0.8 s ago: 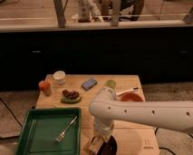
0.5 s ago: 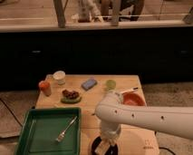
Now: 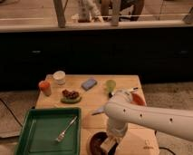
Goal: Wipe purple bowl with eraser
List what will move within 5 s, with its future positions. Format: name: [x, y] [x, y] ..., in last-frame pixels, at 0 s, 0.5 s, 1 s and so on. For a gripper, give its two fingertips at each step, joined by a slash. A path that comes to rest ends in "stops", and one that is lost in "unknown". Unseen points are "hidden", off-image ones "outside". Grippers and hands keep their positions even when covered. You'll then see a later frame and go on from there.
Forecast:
whiteboard eraser: [108, 145] [105, 140] [103, 138] stops
robot's right gripper: [117, 142]/[114, 140] [113, 137]/[111, 135] [111, 134]/[108, 132] stops

